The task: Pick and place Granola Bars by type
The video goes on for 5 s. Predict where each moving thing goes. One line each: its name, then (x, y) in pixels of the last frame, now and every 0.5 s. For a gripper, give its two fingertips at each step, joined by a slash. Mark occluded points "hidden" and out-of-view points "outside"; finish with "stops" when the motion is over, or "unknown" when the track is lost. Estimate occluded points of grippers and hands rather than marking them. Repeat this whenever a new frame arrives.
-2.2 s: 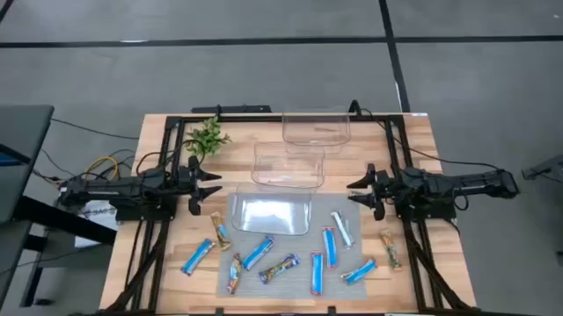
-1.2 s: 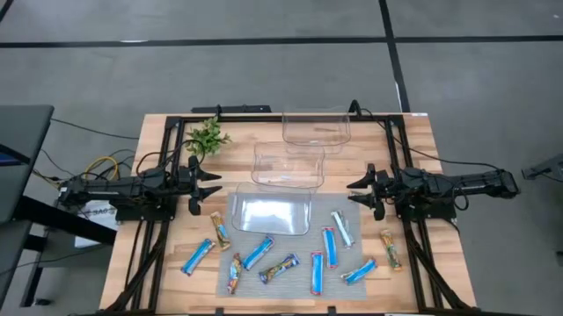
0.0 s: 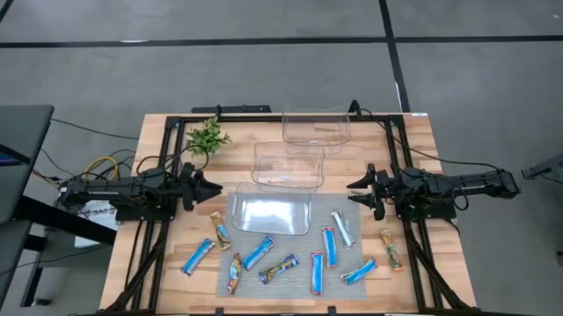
robot's left gripper: (223, 187)/(222, 191) (214, 182)/(215, 185) (215, 203)/(219, 208) (208, 225)/(214, 230) (211, 228)/(219, 230) (221, 231)/(229, 233) (215, 229)/(224, 230) (214, 228)/(223, 229) (218, 227)/(226, 228) (216, 230)/(217, 240) (223, 230)/(216, 237)

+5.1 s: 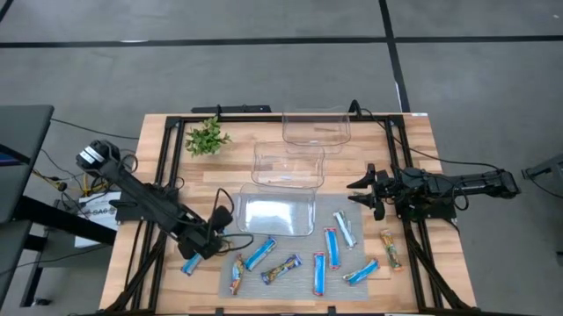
gold and green granola bar: hidden (216, 232) (216, 232) (216, 232) (215, 229) (219, 214) (236, 187) (264, 150) (298, 115) (311, 117) (312, 115)
robot's left gripper: (223, 233)/(215, 239) (225, 232)/(218, 236) (226, 231)/(219, 236) (223, 233)/(221, 234) (223, 230)/(222, 232) (225, 218)/(225, 220) (235, 193)/(235, 195) (267, 143)/(268, 145) (294, 115)/(295, 118) (305, 117)/(306, 119) (308, 114)/(309, 116)

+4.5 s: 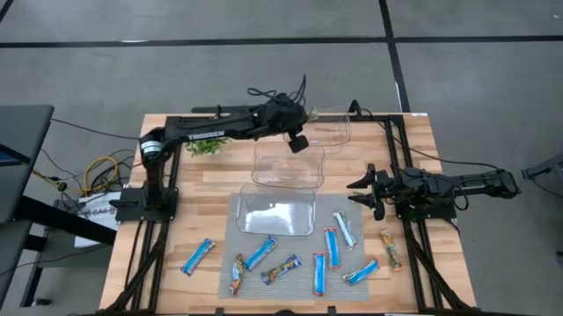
gold and green granola bar: (311, 117) (312, 115) (311, 118) (316, 141) stops
robot's left gripper: (304, 118)/(305, 120) (308, 114)/(309, 116) (308, 112)/(311, 118) (307, 113)/(310, 119) (303, 139)/(305, 146) (260, 190)/(258, 199) (205, 223)/(204, 232) (196, 221)/(196, 230) (195, 228)/(199, 235) (198, 242)/(202, 248) (196, 244)/(201, 251)

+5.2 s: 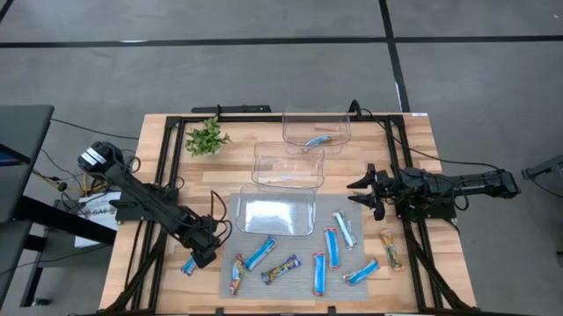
blue granola bar: (198, 256) (198, 256) (198, 256) (201, 259) (206, 264) (212, 269) (229, 247) (249, 218) (264, 182) (268, 158) (267, 163)
robot's left gripper: (195, 243)/(201, 252) (198, 245)/(204, 255) (197, 247)/(202, 257) (197, 247)/(202, 255) (201, 250)/(203, 254) (214, 262)/(215, 266) (234, 257)/(233, 260) (248, 235)/(247, 238) (267, 166)/(269, 167) (269, 150)/(271, 151) (269, 157)/(270, 161)

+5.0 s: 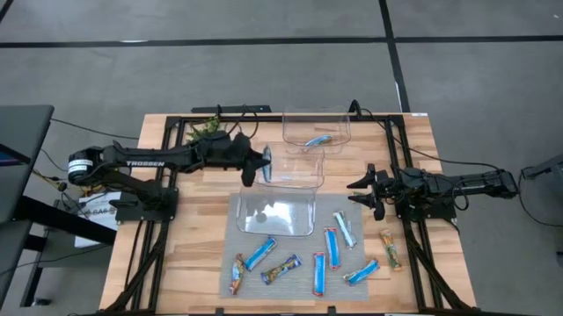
blue granola bar: (267, 163) (264, 158) (272, 165) (281, 167) stops
robot's left gripper: (269, 157)/(270, 161) (265, 148)/(267, 154) (264, 146)/(268, 156) (268, 157)/(271, 164) (274, 197)/(273, 197) (255, 252)/(253, 254) (226, 275)/(229, 281) (226, 262)/(234, 266) (234, 271)/(242, 275) (233, 268)/(242, 272) (234, 270)/(236, 271)

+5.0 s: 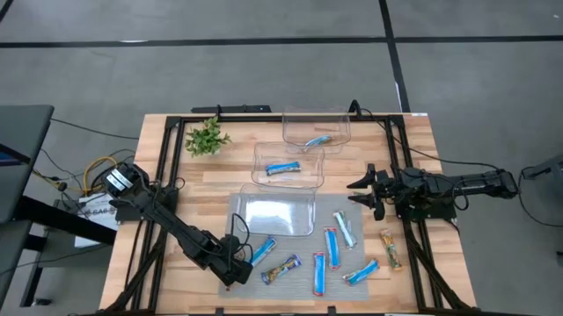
gold and red granola bar: (237, 273) (242, 280) (269, 283) (289, 263) (299, 235) (304, 217) (300, 217) (296, 216) (290, 213) stops
robot's left gripper: (234, 270)/(236, 271) (243, 279)/(244, 280) (272, 289)/(273, 290) (292, 267)/(292, 268) (303, 236)/(303, 236) (308, 214)/(309, 215) (299, 214)/(300, 214) (296, 212)/(299, 213) (298, 212)/(302, 214) (305, 238)/(305, 238) (288, 277)/(287, 279)

